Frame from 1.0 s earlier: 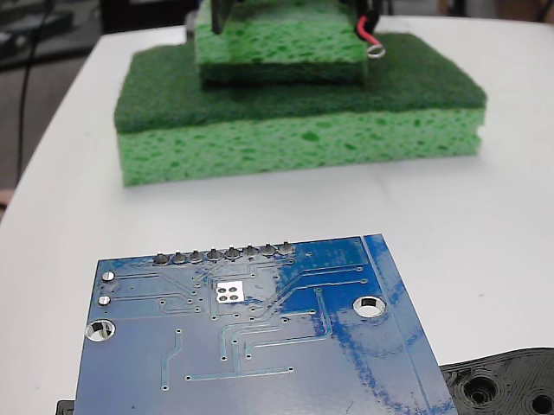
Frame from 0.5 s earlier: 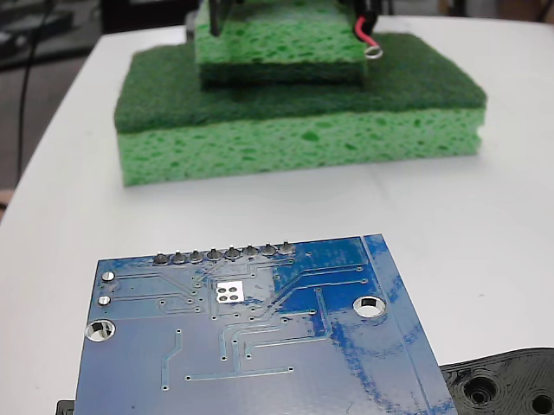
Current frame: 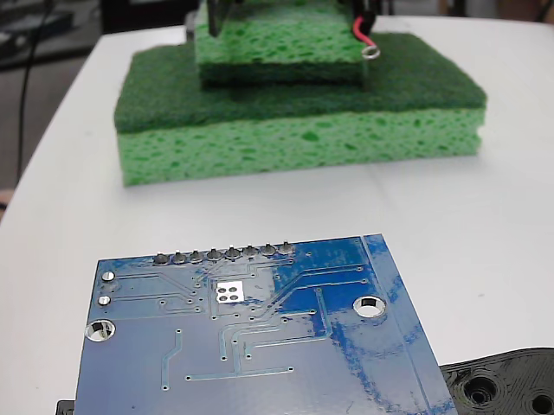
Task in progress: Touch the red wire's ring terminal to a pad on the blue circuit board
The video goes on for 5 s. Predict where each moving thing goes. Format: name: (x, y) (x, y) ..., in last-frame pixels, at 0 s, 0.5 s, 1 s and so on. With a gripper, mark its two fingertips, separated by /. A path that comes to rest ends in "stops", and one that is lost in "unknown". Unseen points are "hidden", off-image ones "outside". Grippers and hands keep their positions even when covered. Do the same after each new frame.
red wire with ring terminal: (364, 39) hidden hidden hidden (230, 115) (230, 203) (218, 225) (224, 242) (225, 244) hidden hidden
black robot gripper: (213, 36)/(359, 38) outside outside outside (21, 100)/(246, 89) (22, 170)/(245, 158) (22, 189)/(237, 177) (30, 205)/(241, 193) (36, 212)/(243, 200) outside outside

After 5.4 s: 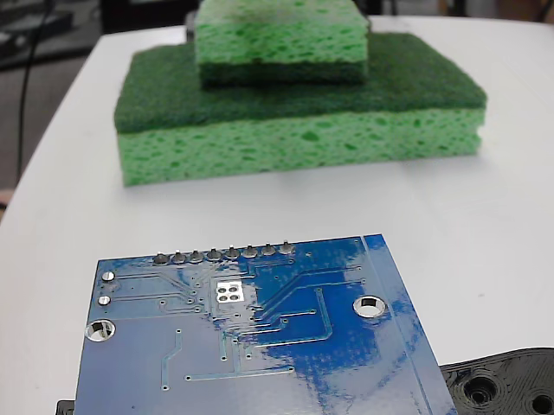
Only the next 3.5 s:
red wire with ring terminal: hidden hidden hidden (404, 38) (382, 37) (351, 36) (386, 38) (384, 37)
black robot gripper: outside outside outside (243, 33)/(387, 39) (227, 32)/(372, 37) (204, 31)/(350, 35) (229, 32)/(372, 39) (228, 32)/(371, 39)

